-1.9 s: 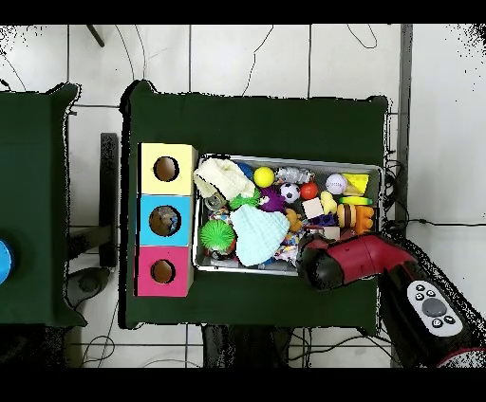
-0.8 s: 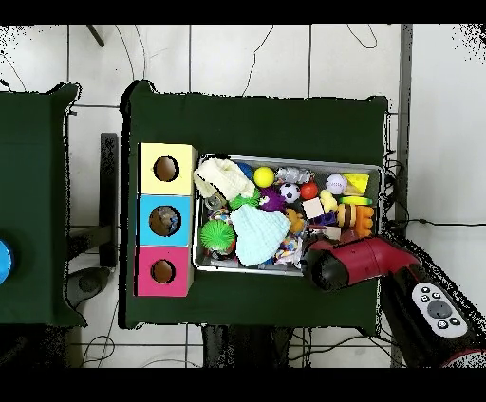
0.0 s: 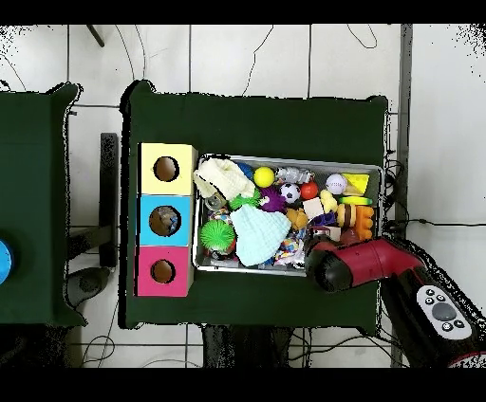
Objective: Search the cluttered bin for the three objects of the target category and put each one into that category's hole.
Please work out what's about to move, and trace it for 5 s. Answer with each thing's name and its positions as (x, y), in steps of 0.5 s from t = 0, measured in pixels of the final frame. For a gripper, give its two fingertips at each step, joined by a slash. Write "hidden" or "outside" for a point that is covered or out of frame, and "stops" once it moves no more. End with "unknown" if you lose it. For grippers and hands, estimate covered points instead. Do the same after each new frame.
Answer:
gripper: (315, 236)/(315, 236) (317, 235)/(317, 235) (323, 241)/(323, 241) (328, 242)/(328, 242) (315, 243)/(315, 243) (306, 250)/(308, 238) (304, 251)/(306, 237) (308, 248)/(309, 235) (312, 245)/(313, 232) (310, 245)/(311, 232) (308, 242)/(309, 229)

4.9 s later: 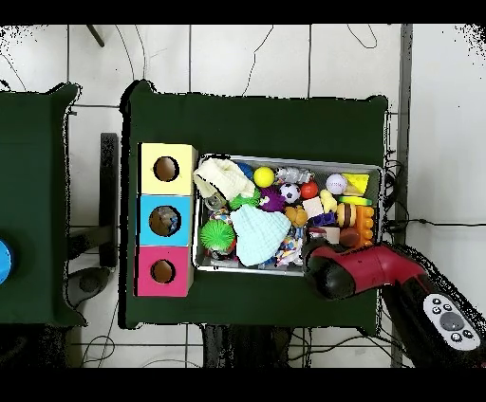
gripper: (309, 242)/(309, 229) (309, 242)/(309, 229) (311, 240)/(311, 227) (316, 231)/(318, 219) (317, 221)/(317, 221) (317, 220)/(317, 220) (317, 222)/(317, 219) (315, 226)/(317, 215) (316, 229)/(319, 217) (318, 240)/(322, 227) (315, 240)/(319, 228)

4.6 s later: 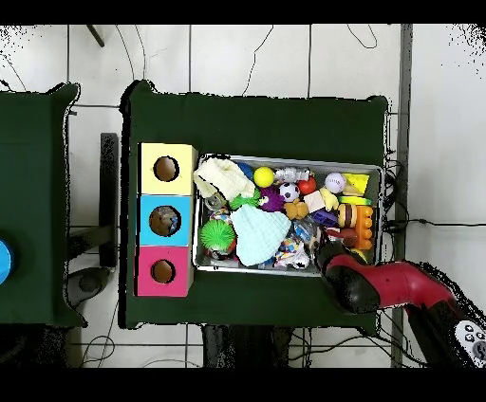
gripper: (318, 240)/(322, 228) (315, 240)/(318, 228) (315, 240)/(318, 228) (315, 240)/(318, 228) (315, 240)/(319, 228) (310, 242)/(313, 230) (303, 247)/(306, 235) stops

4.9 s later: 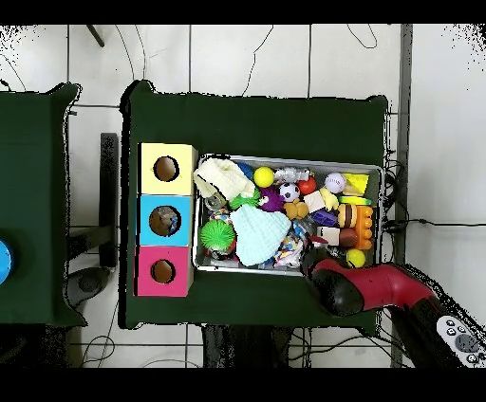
gripper: (304, 248)/(306, 236) (304, 248)/(307, 236) (302, 248)/(305, 236) (300, 244)/(304, 232) (297, 241)/(301, 229) (292, 240)/(295, 228) (289, 238)/(291, 226) (291, 237)/(290, 225) (299, 239)/(299, 227) (310, 241)/(311, 229) (309, 241)/(310, 229)

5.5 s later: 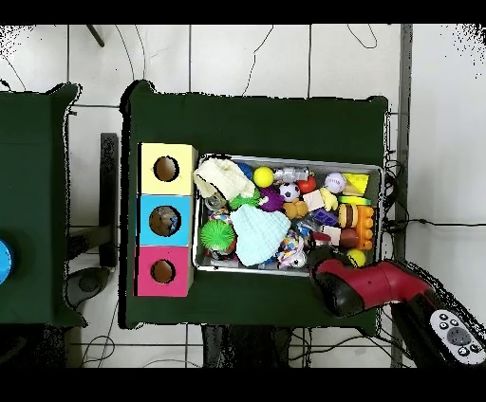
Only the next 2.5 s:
crushed clear plastic bottle: (307, 227) (307, 227) (308, 228) (317, 226) (322, 225) (319, 232)
gripper: (310, 237)/(311, 234) (309, 237)/(309, 234) (311, 237)/(312, 234) (322, 239)/(323, 236) (329, 235)/(331, 232) (327, 244)/(329, 240)

